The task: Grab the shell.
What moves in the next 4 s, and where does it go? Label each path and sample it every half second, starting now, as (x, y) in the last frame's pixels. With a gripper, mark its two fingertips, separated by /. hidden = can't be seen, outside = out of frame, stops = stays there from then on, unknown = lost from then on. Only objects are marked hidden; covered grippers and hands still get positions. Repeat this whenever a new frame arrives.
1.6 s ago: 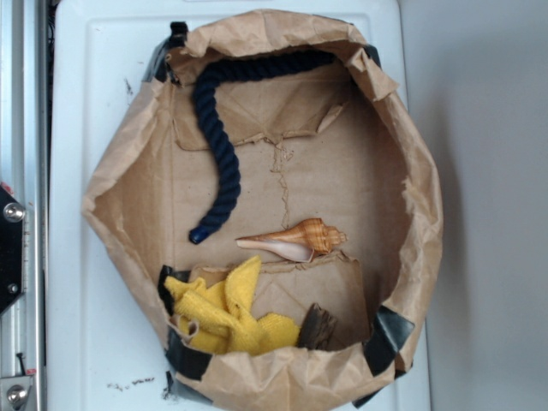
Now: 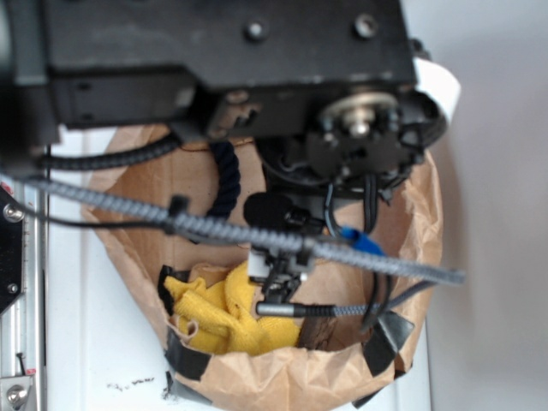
black robot gripper: (330, 107)/(315, 184) (332, 116)/(319, 190) (334, 125)/(322, 196) (330, 138)/(320, 206) (301, 163)/(295, 228) (295, 180)/(292, 243) (314, 195)/(311, 254) (330, 207)/(326, 263) (335, 214)/(330, 268)

